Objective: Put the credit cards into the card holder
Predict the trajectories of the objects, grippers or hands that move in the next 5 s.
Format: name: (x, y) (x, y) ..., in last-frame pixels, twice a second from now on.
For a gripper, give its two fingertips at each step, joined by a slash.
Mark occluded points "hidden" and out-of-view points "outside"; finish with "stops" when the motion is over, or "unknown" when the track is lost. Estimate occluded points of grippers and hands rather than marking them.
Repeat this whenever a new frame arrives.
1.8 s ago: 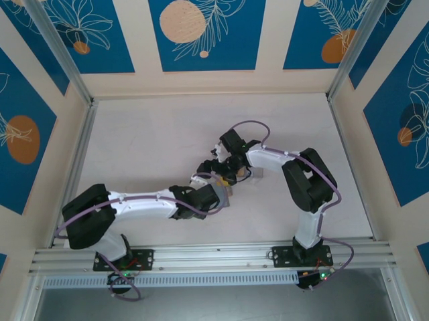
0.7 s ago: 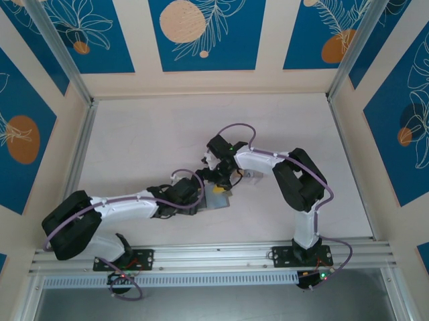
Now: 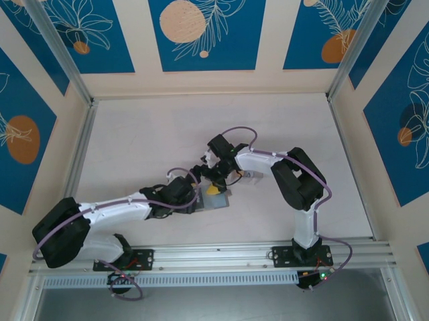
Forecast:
robot's left gripper: (171, 200)/(192, 202) (181, 203)/(201, 211) (184, 204)/(205, 213) (176, 204)/(197, 210) (172, 205)/(189, 206) stops
robot's right gripper: (188, 186)/(206, 192) (184, 180)/(200, 187) (184, 179)/(200, 187) (198, 180)/(212, 180) (208, 187)/(210, 187) (215, 190)/(216, 190) (206, 195)/(207, 195) (204, 189)/(211, 188) (210, 192)/(219, 188) (212, 192)/(214, 191) (205, 194)/(205, 194)

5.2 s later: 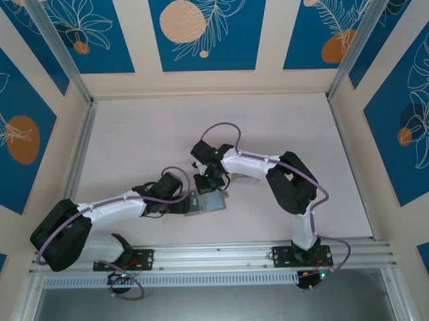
white credit card: hidden hidden hidden (249, 169) (249, 169) (249, 168) (249, 167) (234, 171) (212, 179) (203, 189) (202, 187)
robot's left gripper: (171, 205)/(186, 206) (169, 206)/(186, 205) (163, 204)/(181, 202) (174, 203)/(190, 203) stops
robot's right gripper: (202, 193)/(202, 193) (184, 194)/(194, 193) (186, 186)/(198, 186) (237, 160)/(247, 162) (246, 166)/(255, 166) (249, 167)/(253, 167) (252, 166)/(252, 166) (252, 160)/(252, 160) (211, 179)/(212, 179) (206, 188)/(206, 188) (204, 184)/(205, 184)

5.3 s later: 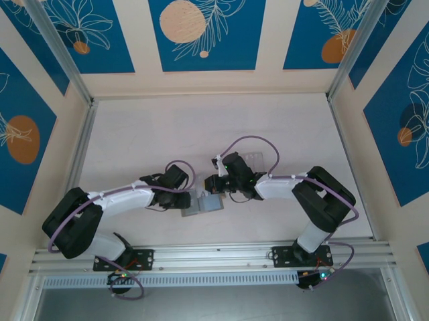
white credit card: (201, 185) (200, 189) (200, 199) (197, 200) (196, 201) stops
robot's left gripper: (177, 203)/(187, 203) (177, 203)/(187, 203) (177, 203)/(187, 203) (177, 203)/(187, 203) (180, 199)/(191, 198) (183, 200)/(188, 199) (184, 202)/(186, 201) (187, 199)/(189, 198) (182, 199)/(185, 199) (182, 204)/(183, 203) (182, 204)/(184, 203)
robot's right gripper: (204, 185)/(205, 185) (204, 188)/(205, 188) (205, 197)/(205, 197) (201, 199)/(201, 199) (197, 201)/(202, 200) (201, 194)/(202, 194) (205, 200)/(205, 199) (204, 199)/(204, 199) (202, 199)/(203, 199) (202, 199)/(203, 199) (199, 197)/(204, 197)

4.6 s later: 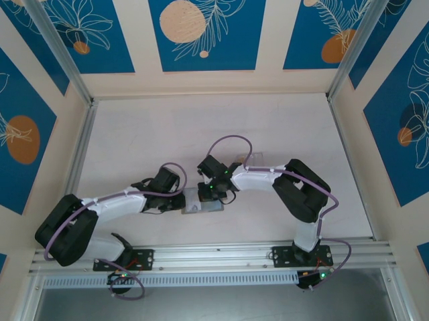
robot's left gripper: (182, 204)/(183, 204) (183, 203)/(185, 202) (184, 202)/(185, 202) (184, 202)/(185, 202) (184, 202)/(186, 202) (184, 202)/(186, 201) (175, 200)/(186, 199) (181, 198)/(192, 197) stops
robot's right gripper: (202, 199)/(202, 199) (201, 195)/(206, 195) (209, 191)/(218, 188) (212, 192)/(213, 192) (202, 188)/(203, 188) (193, 196)/(202, 195) (225, 169)/(231, 169) (242, 168)/(250, 168) (242, 167)/(246, 166) (243, 165)/(245, 165) (248, 164)/(250, 164)

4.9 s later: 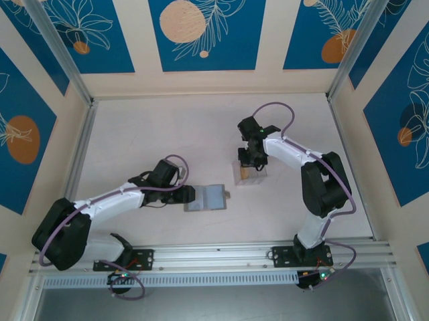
orange credit card: (245, 170) (244, 170) (244, 170) (244, 170) (245, 171) (246, 171) (247, 171) (249, 171) (250, 171) stops
robot's left gripper: (183, 197)/(193, 196) (183, 197)/(193, 196) (183, 197)/(193, 196) (187, 190)/(197, 189) (221, 176)/(227, 176) (239, 171)/(245, 171) (239, 175)/(245, 175) (241, 174)/(246, 174) stops
robot's right gripper: (245, 164)/(250, 164) (245, 165)/(250, 165) (245, 166)/(246, 166) (245, 167)/(246, 167) (249, 167)/(249, 167) (251, 166)/(251, 166) (250, 168)/(251, 169) (251, 169)/(251, 170) (252, 169)/(252, 170) (257, 169)/(258, 169) (258, 169)/(259, 170)

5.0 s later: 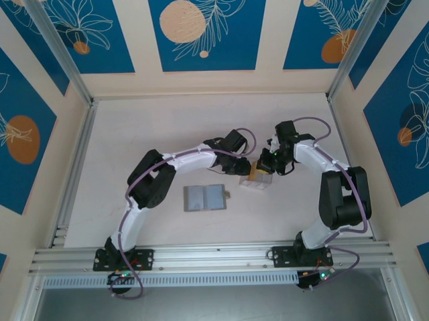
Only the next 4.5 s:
orange credit card: (253, 171) (261, 167) (268, 167) (261, 169) (261, 169) (260, 173) stops
robot's left gripper: (243, 173)/(248, 174) (243, 173)/(248, 173) (239, 172)/(244, 173) (235, 171)/(241, 171) (246, 160)/(253, 161) (247, 165)/(253, 166) (256, 173)/(261, 174) (256, 175)/(261, 176) (257, 174)/(261, 175) (261, 171)/(262, 172)
robot's right gripper: (258, 169)/(259, 170) (266, 166)/(267, 166) (274, 165)/(274, 165) (267, 170)/(268, 171) (264, 169)/(265, 170) (265, 173)/(265, 173) (265, 171)/(267, 172) (266, 171)/(269, 173) (275, 173)/(276, 174) (273, 176)/(273, 177)

